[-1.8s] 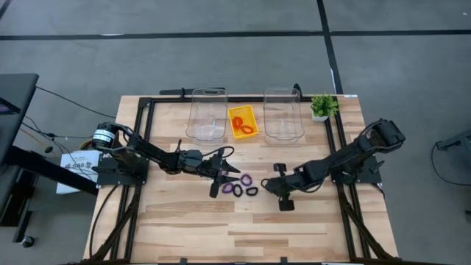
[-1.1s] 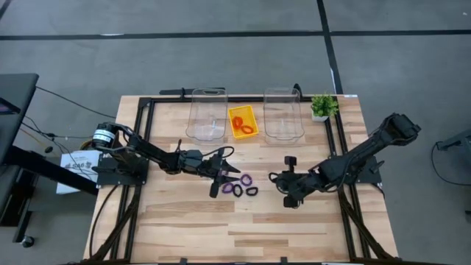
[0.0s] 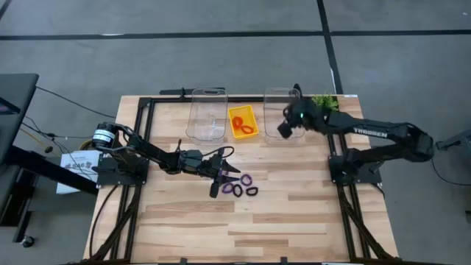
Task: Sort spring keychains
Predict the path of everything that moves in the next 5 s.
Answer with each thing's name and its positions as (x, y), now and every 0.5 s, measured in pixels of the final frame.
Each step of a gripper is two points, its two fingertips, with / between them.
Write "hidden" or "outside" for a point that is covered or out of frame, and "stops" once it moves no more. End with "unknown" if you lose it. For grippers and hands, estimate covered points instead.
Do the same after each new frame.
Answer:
black spring ring: (288, 112) (283, 113) (280, 115) stops
black spring ring: (252, 191) (252, 191) (252, 191) (252, 191) (252, 191) (252, 191) (252, 191) (253, 192) (258, 193) (262, 194) (267, 166)
robot's right gripper: (284, 115)/(285, 115) (281, 116)/(282, 116) (279, 118)/(282, 115) (276, 112)/(279, 109) (268, 130)/(269, 126) (259, 170)/(259, 165) (257, 190)/(255, 186) (256, 195)/(255, 191) (256, 197)/(254, 193) (265, 197)/(265, 197) (268, 170)/(268, 169)

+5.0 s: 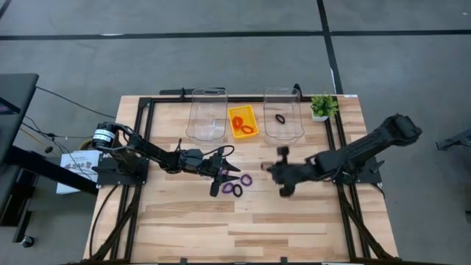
black spring ring: (267, 166) (283, 110) (277, 121) (274, 126) stops
black spring ring: (238, 190) (238, 190) (238, 190) (238, 190) (238, 190) (237, 190) (235, 191) (236, 193) (245, 191) (267, 154) hidden
robot's left gripper: (241, 172)/(240, 178) (241, 172)/(240, 178) (241, 172)/(240, 178) (240, 172)/(240, 178) (240, 172)/(240, 178) (240, 171)/(240, 177) (240, 171)/(240, 177) (240, 171)/(240, 177) (240, 170)/(240, 176) (238, 164)/(238, 170) (237, 163)/(238, 169)
robot's right gripper: (268, 170)/(268, 169) (281, 115)/(282, 114) (279, 119)/(281, 116) (264, 132)/(266, 128) (257, 174)/(256, 169) (244, 191)/(242, 186) (239, 199)/(237, 194) (240, 199)/(240, 198) (246, 198)/(246, 197) (269, 153)/(269, 153) (288, 112)/(288, 112)

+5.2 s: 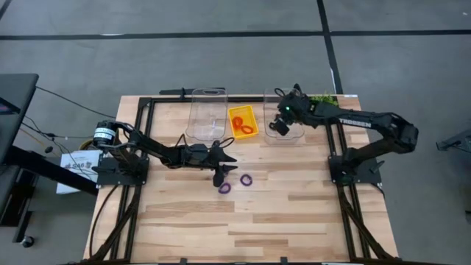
purple spring ring: (247, 180) (247, 180) (247, 180) (247, 180) (247, 180) (247, 181) (247, 183) (247, 185) (223, 139) (207, 119) hidden
robot's left gripper: (237, 162)/(238, 167) (237, 157)/(238, 162) (243, 165)/(243, 171) (249, 167)/(249, 172) (246, 172)/(246, 178) (243, 171)/(244, 176) (242, 183)/(242, 184) (247, 181)/(246, 181) (222, 134)/(223, 135) (201, 115)/(202, 116) (202, 114)/(205, 116)
robot's right gripper: (283, 114)/(284, 112) (276, 118)/(280, 112) (274, 135)/(276, 129) (278, 157)/(279, 150) (277, 169)/(278, 163) (273, 172)/(274, 166) (273, 173)/(273, 167) (273, 173)/(273, 167) (272, 177)/(273, 172) stops

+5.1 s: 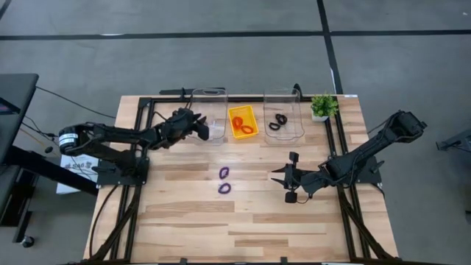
robot's left gripper: (202, 115)/(207, 118) (220, 151)/(222, 157) (229, 179)/(230, 185) (229, 183)/(229, 189) (226, 186)/(226, 192) (223, 189)/(223, 194) (223, 192)/(223, 192) (225, 196)/(225, 196) stops

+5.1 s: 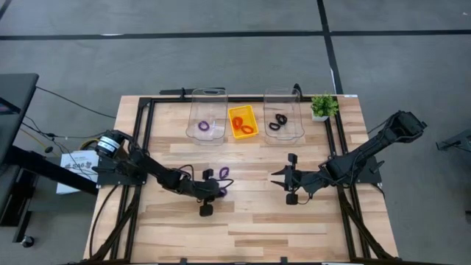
purple spring ring: (220, 193) (222, 179) (223, 165) (224, 152) (220, 140) (216, 128) (213, 119) stops
robot's left gripper: (223, 195)/(223, 196) (225, 192)/(225, 193) (233, 191)/(233, 192) (223, 144)/(224, 144) (206, 105)/(207, 106) (207, 105)/(209, 108) (221, 126)/(223, 132) (223, 163)/(224, 169) (225, 169)/(226, 175) (226, 174)/(227, 178) (227, 181)/(227, 181)
robot's right gripper: (271, 181)/(272, 175) (270, 181)/(270, 175) (266, 175)/(266, 170) (262, 156)/(263, 150) (262, 149)/(263, 144) (262, 150)/(263, 144) (263, 158)/(263, 153) (265, 172)/(265, 167) (269, 178)/(269, 172) stops

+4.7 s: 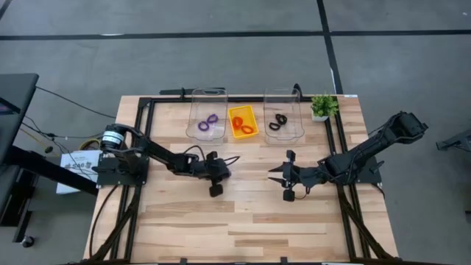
purple spring ring: hidden (227, 169) (216, 135) (210, 113) (217, 126) stops
robot's left gripper: (226, 176)/(226, 177) (229, 174)/(229, 175) (218, 124)/(218, 124) (212, 109)/(213, 112) (214, 113)/(216, 118) (207, 137)/(207, 143) (185, 158)/(184, 165) (183, 154)/(181, 159) stops
robot's right gripper: (268, 177)/(269, 172) (267, 174)/(267, 168) (265, 163)/(266, 157) (265, 163)/(266, 158) (265, 165)/(266, 160) (266, 165)/(267, 160) (280, 178)/(279, 172) (305, 177)/(302, 171) (306, 176)/(304, 171) (304, 181)/(302, 176) (304, 181)/(302, 176)

